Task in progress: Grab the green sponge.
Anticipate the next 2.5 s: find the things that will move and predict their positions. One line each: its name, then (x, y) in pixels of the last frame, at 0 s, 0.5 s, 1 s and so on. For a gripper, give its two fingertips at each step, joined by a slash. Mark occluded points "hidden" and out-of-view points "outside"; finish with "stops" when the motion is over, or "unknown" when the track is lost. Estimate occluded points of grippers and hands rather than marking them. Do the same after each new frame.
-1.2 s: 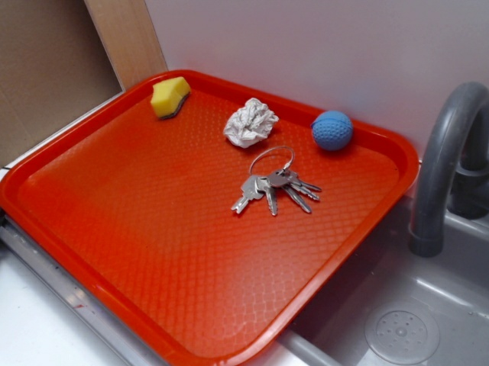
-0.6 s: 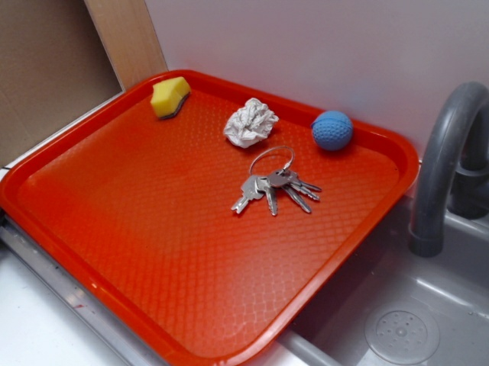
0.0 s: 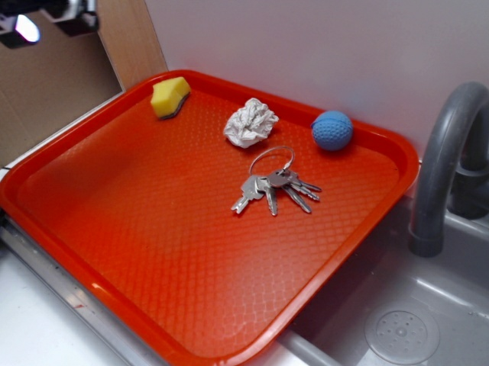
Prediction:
yellow sponge with dark green pad: (170, 98) (170, 98) (170, 98) (173, 99) (132, 79) (91, 59)
robot's right gripper: (34, 34)/(84, 23) (113, 68)/(158, 52) (152, 96)/(194, 82) (173, 105)/(208, 98) (157, 94)/(183, 88) (99, 56)/(122, 49)

